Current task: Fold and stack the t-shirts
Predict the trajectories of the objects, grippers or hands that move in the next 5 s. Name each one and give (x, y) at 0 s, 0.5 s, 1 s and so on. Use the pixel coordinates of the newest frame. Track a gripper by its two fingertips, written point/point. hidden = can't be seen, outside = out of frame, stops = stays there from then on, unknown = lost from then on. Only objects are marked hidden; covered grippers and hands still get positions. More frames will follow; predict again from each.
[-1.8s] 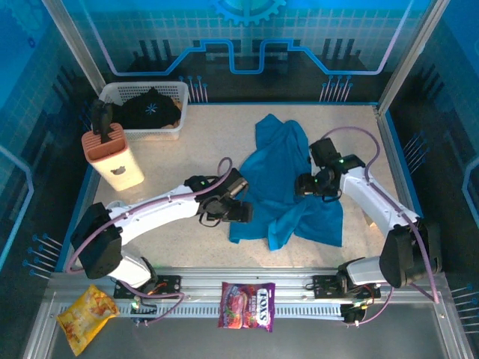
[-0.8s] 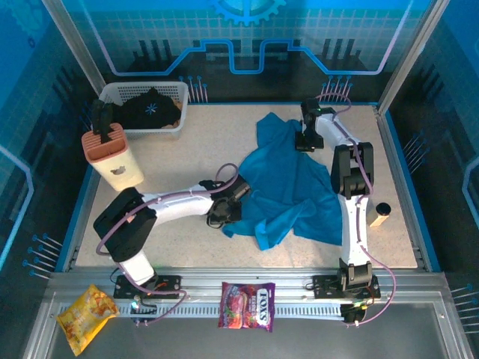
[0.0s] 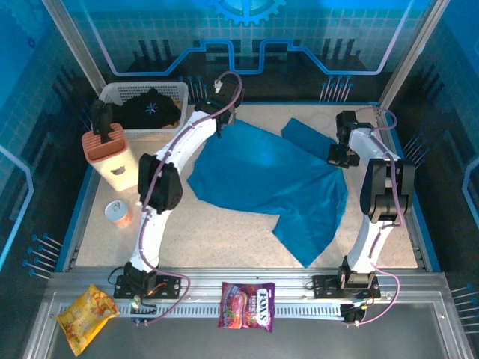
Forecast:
teal t-shirt: (277, 181) (283, 169) (283, 169) (283, 169) (283, 168) (285, 166) (286, 165) (286, 165) (286, 165) (292, 159) (292, 160)
robot's left gripper: (211, 112)/(222, 114) (197, 128)/(221, 132) (192, 173)/(208, 174) (209, 164)/(210, 164) (209, 164)/(215, 164) (192, 166)/(203, 166) (171, 174)/(185, 172) (159, 177)/(174, 174) (159, 179)/(175, 176) (163, 181)/(178, 178) (195, 178)/(208, 175)
robot's right gripper: (339, 166)/(340, 166) (335, 149)/(348, 151) (312, 167)/(325, 169) (281, 193)/(294, 193) (284, 197)/(285, 197) (297, 169)/(308, 170) (237, 199)/(249, 187) (230, 187)/(238, 178) (235, 179)/(236, 179) (251, 154)/(252, 154) (261, 162)/(267, 161)

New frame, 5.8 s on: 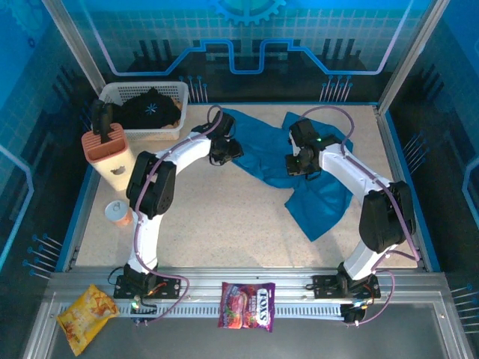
teal t-shirt: (293, 160) (293, 160) (293, 160) (293, 160) (293, 160) (292, 161) (284, 165) (263, 188) (264, 187) (265, 183) (266, 182)
robot's left gripper: (230, 159)/(239, 155) (230, 157)/(237, 154) (231, 157)/(237, 155) (232, 157)/(236, 155) (233, 155)/(234, 155) (234, 147)/(234, 147) (206, 173)/(207, 173) (173, 213)/(173, 213) (167, 223)/(168, 223) (171, 229)/(171, 229) (170, 230)/(179, 221)
robot's right gripper: (291, 170)/(298, 170) (291, 169)/(298, 168) (292, 168)/(297, 167) (293, 167)/(298, 166) (293, 167)/(298, 166) (293, 167)/(297, 166) (292, 176)/(301, 176) (303, 206)/(320, 208) (318, 213)/(330, 218) (327, 187)/(335, 193) (333, 201)/(341, 208)

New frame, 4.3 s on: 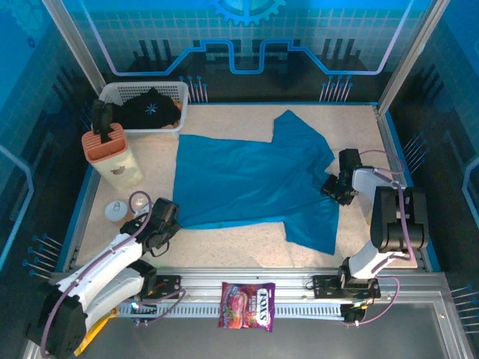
teal t-shirt: (264, 184) (266, 181) (266, 183) (266, 184) (267, 184) (271, 179) (275, 175) (276, 175) (277, 178) stops
robot's left gripper: (168, 228)/(168, 228) (171, 229)/(176, 225) (169, 230)/(178, 221) (174, 219)/(189, 208) (203, 172)/(217, 166) (222, 153)/(235, 149) (221, 151)/(234, 147) (214, 164)/(227, 159) (214, 173)/(226, 168) (215, 145)/(229, 141) (211, 158)/(223, 155)
robot's right gripper: (325, 194)/(335, 199) (332, 195)/(339, 202) (336, 197)/(344, 204) (327, 156)/(334, 159) (316, 151)/(316, 152) (335, 145)/(335, 145) (334, 145)/(334, 145) (333, 165)/(334, 165) (340, 170)/(342, 171) (322, 146)/(328, 149) (321, 151)/(326, 152)

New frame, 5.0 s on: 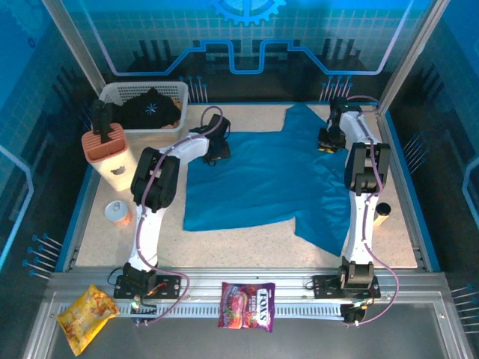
teal t-shirt: (278, 179) (283, 185) stops
robot's left gripper: (211, 158)/(223, 155) (223, 171)/(235, 169) (222, 171)/(236, 168) (199, 135)/(211, 132) (194, 148)/(204, 147) (192, 148)/(202, 147) (196, 149)/(196, 148) (210, 149)/(210, 149) (213, 146)/(213, 146) (211, 137)/(211, 137) (211, 140)/(211, 140)
robot's right gripper: (321, 151)/(326, 152) (330, 156)/(335, 157) (334, 157)/(340, 159) (330, 145)/(339, 147) (321, 158)/(329, 160) (319, 160)/(326, 162) (319, 159)/(328, 162) (324, 131)/(337, 133) (330, 141)/(334, 141) (332, 131)/(341, 132) (326, 140)/(337, 142)

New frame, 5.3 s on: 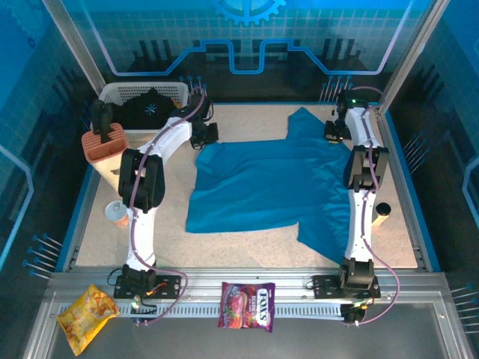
teal t-shirt: (283, 186) (281, 188) (278, 194) (278, 193) (278, 193) (278, 193) (278, 192) (280, 170) (297, 161) (286, 206) (277, 187)
robot's left gripper: (211, 141)/(211, 141) (210, 138)/(210, 138) (210, 143)/(210, 143) (210, 145)/(210, 145) (211, 146)/(212, 146) (212, 145)/(212, 145) (211, 147)/(212, 147) (205, 116)/(205, 116) (165, 107)/(165, 107) (78, 142)/(78, 142) (157, 96)/(157, 96)
robot's right gripper: (330, 142)/(330, 142) (326, 140)/(326, 140) (287, 180)/(295, 182) (325, 156)/(337, 162) (328, 164)/(337, 169) (331, 164)/(337, 167) (333, 159)/(333, 159) (344, 103)/(344, 103) (409, 104)/(410, 104) outside (377, 40)/(378, 39)

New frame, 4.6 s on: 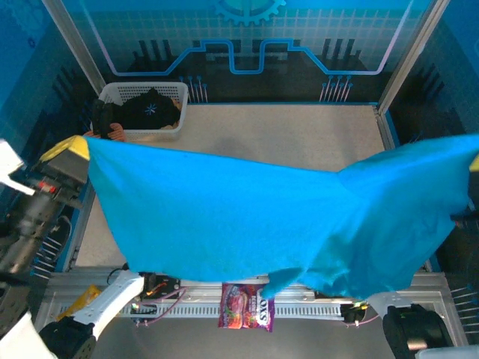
teal t-shirt: (283, 217) (275, 179) (275, 174) (275, 168) (275, 165) (276, 169) (276, 172) stops
robot's left gripper: (83, 136)/(83, 136) (174, 91)/(175, 91) (212, 119)/(212, 119) (200, 112)/(200, 112) (199, 123)/(199, 123) (196, 128)/(197, 128) (195, 140)/(198, 139) (189, 140)/(198, 137) (180, 132)/(202, 124) (181, 123)/(205, 116) (182, 126)/(205, 119)
robot's right gripper: outside (348, 43)/(349, 43) (308, 108)/(308, 108) (319, 99)/(319, 99) (333, 117)/(334, 118) (341, 127)/(342, 127) (339, 142)/(339, 142) (331, 159)/(344, 161) (316, 124)/(325, 125) (305, 136)/(312, 138) (306, 137)/(308, 137)

